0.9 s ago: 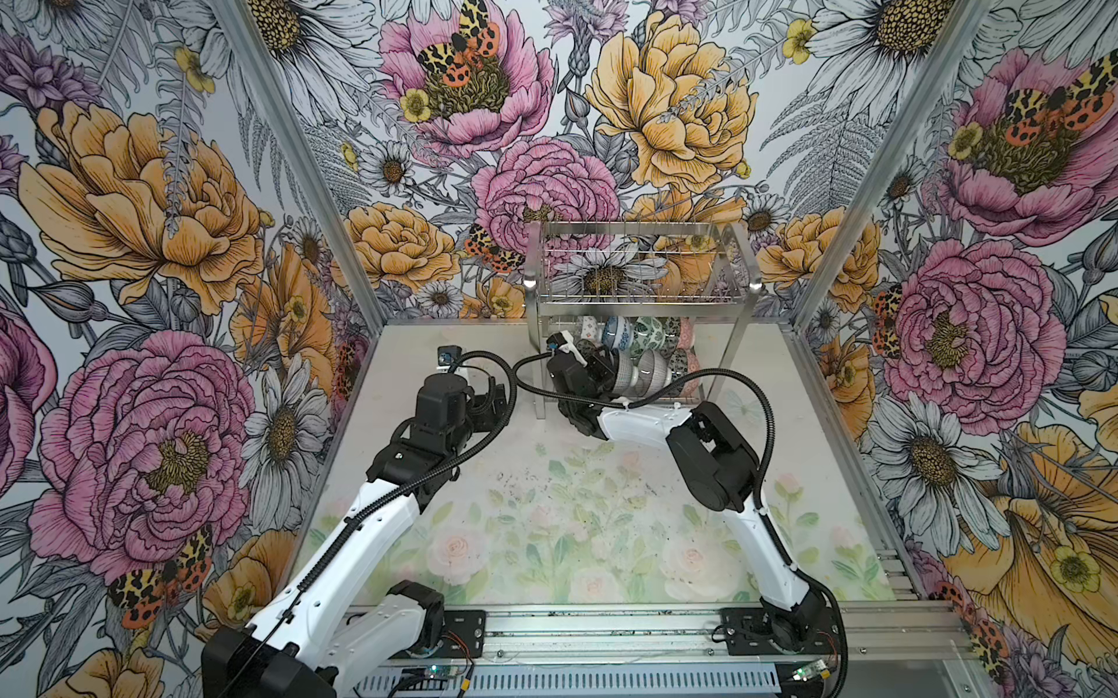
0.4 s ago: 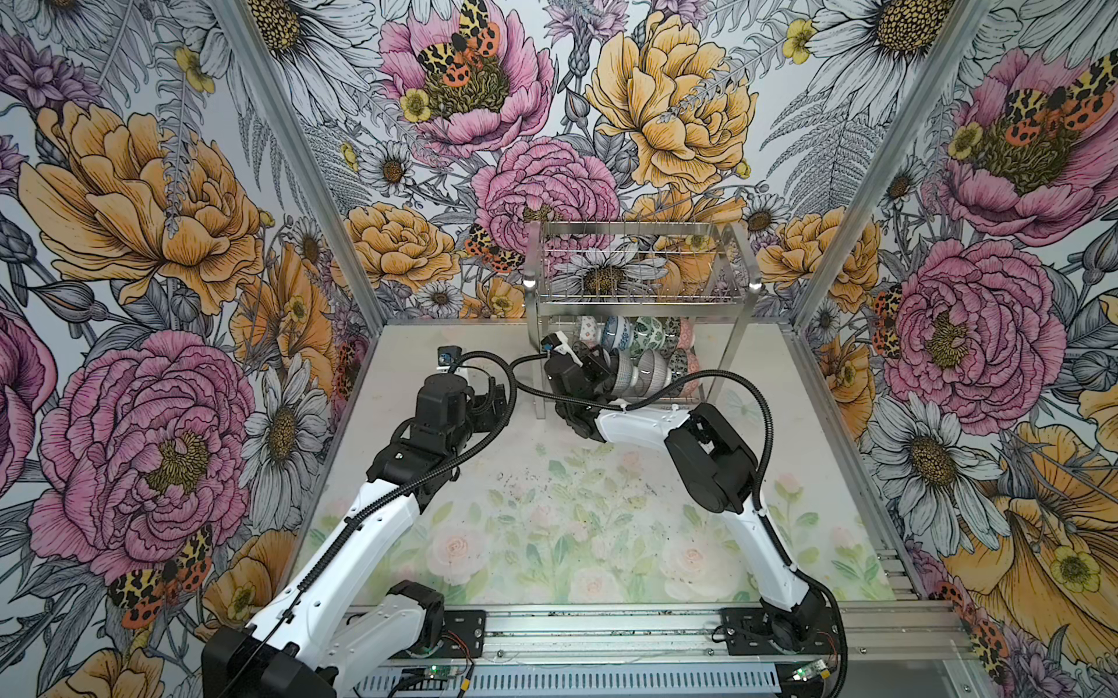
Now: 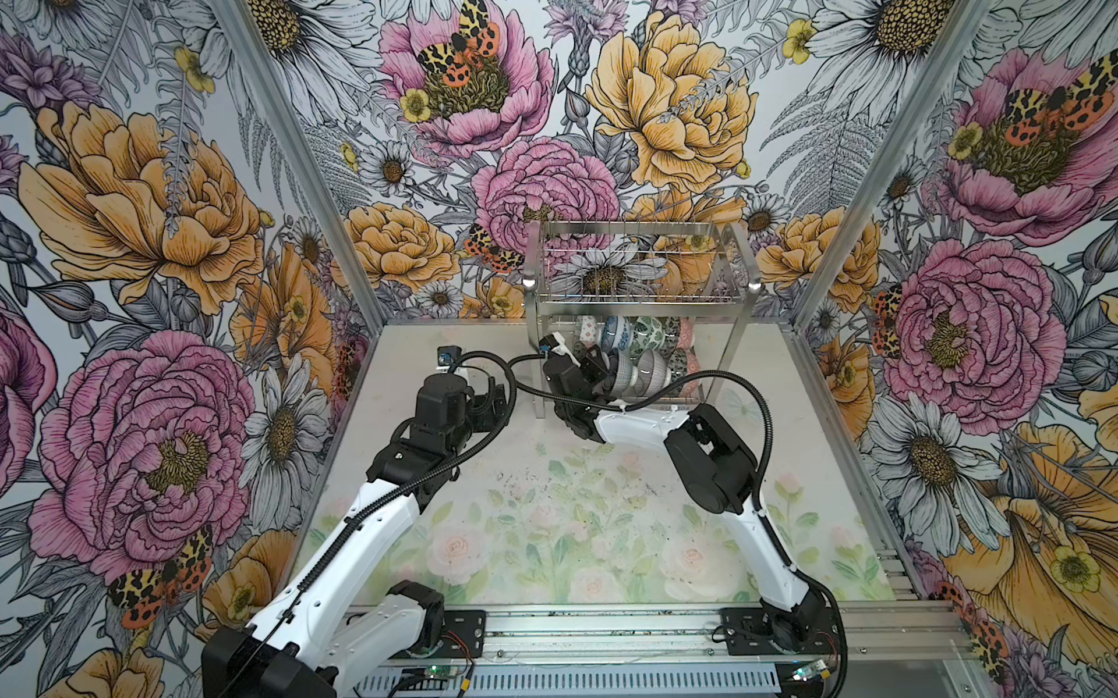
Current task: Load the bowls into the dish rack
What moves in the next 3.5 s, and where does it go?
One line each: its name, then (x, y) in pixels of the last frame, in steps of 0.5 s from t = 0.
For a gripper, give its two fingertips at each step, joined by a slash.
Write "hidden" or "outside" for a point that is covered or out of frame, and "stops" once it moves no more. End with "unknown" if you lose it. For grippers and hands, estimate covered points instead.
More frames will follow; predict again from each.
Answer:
robot's left gripper: (453, 392)/(502, 388) (452, 391)/(502, 387) (452, 391)/(502, 387) (451, 393)/(501, 389) (437, 399)/(487, 391) (402, 420)/(450, 407) (403, 416)/(448, 405) (414, 406)/(459, 398)
robot's right gripper: (588, 353)/(596, 347) (581, 351)/(596, 340) (578, 360)/(607, 342) (602, 364)/(643, 344) (669, 373)/(717, 363) (734, 394)/(784, 400) (734, 406)/(780, 412) (733, 403)/(779, 409)

